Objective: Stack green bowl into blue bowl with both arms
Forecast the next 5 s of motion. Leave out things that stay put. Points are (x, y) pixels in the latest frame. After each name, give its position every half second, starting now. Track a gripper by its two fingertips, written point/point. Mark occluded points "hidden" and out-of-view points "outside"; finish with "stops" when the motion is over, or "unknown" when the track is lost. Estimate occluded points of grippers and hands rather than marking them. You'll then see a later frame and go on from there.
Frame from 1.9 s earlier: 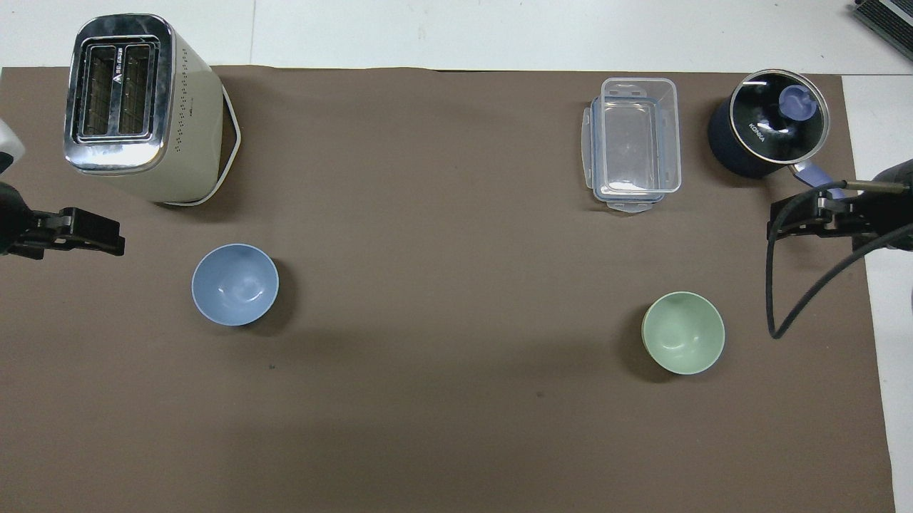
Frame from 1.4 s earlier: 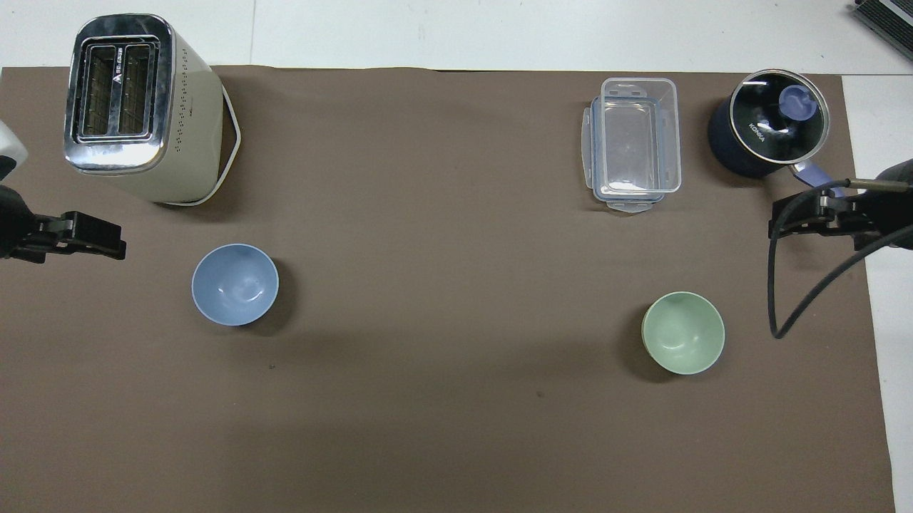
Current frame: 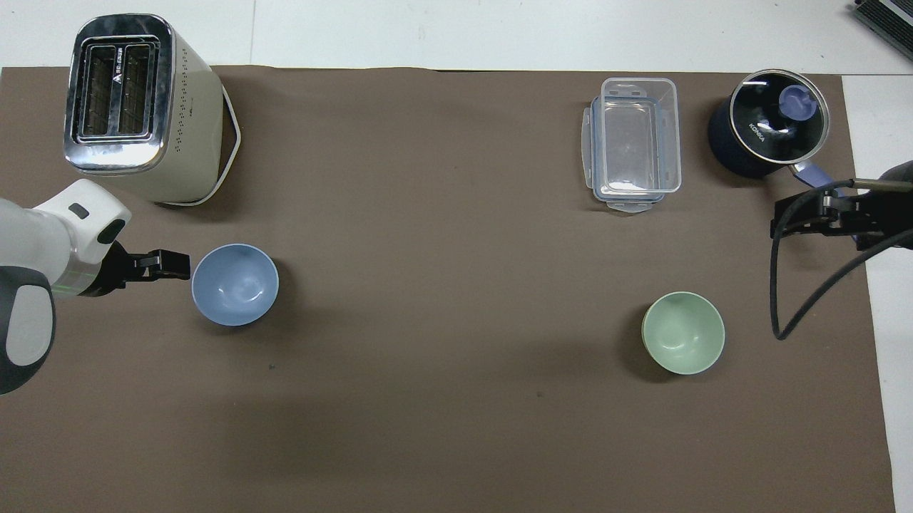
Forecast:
blue bowl: (235, 284) (235, 284) (235, 284) (237, 283) (241, 278) (232, 261) (220, 239) (252, 238) (321, 251) (394, 277) (415, 309)
robot's left gripper: (179, 270)/(119, 279) (204, 268)/(148, 279) (225, 276)/(172, 286) (225, 278)/(183, 288) (206, 281)/(203, 281) (192, 266)/(189, 267) (177, 247)/(174, 248) (212, 246)/(209, 247) (293, 260)/(290, 261) (365, 292)/(362, 292) (384, 323)/(382, 323)

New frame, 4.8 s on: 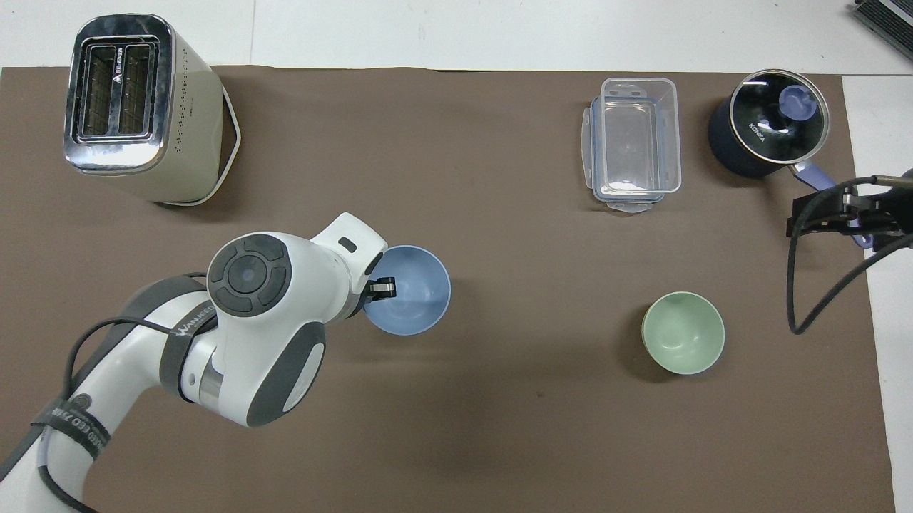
blue bowl: (405, 289) (425, 329) (427, 337) stops
green bowl: (683, 332) (683, 332) (683, 332) (683, 332) (683, 332) (683, 332) (683, 332) (670, 331) (607, 334) (530, 336) (453, 342)
robot's left gripper: (374, 306)/(371, 306) (396, 336)/(393, 336) (409, 319)/(364, 322) (353, 268)/(299, 274) (261, 237)/(204, 243) (194, 223)/(133, 226) (152, 226)/(86, 229) (108, 230)/(32, 233) (81, 234)/outside stops
robot's right gripper: (874, 243)/(793, 229) (869, 247)/(788, 234) (862, 250)/(785, 239) (845, 291)/(778, 285) (777, 336)/(722, 331) (754, 343)/(708, 339) (732, 342)/(708, 339) (708, 336)/(706, 336) (651, 330)/(648, 330) (570, 340)/(567, 340) (492, 347)/(489, 347)

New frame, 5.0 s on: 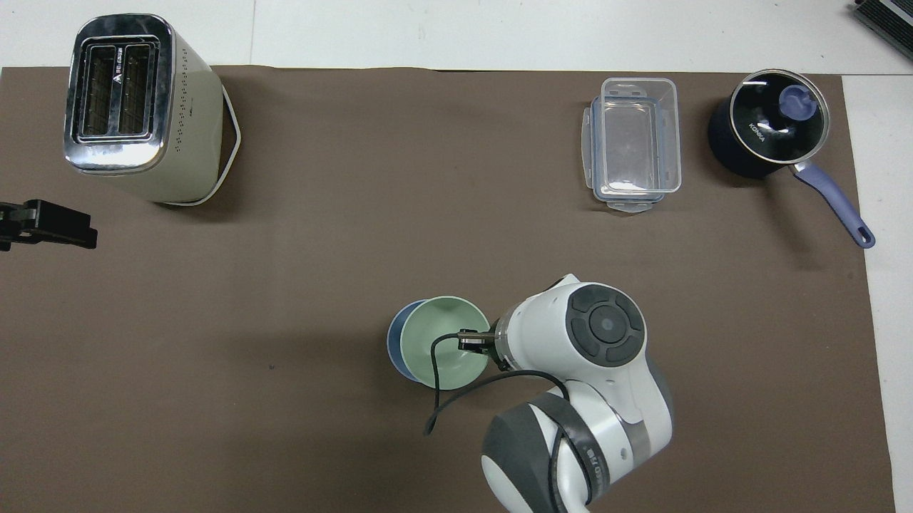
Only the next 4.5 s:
green bowl: (447, 342) (432, 346) stops
robot's right gripper: (489, 348)/(486, 347) (476, 353)/(473, 352) (471, 347)/(468, 346) (471, 347)/(460, 345) (490, 338)/(456, 333) (626, 287)/(567, 278) (767, 242)/(696, 229) (853, 229)/(771, 217) (855, 241)/(773, 228) (858, 247)/(776, 235)

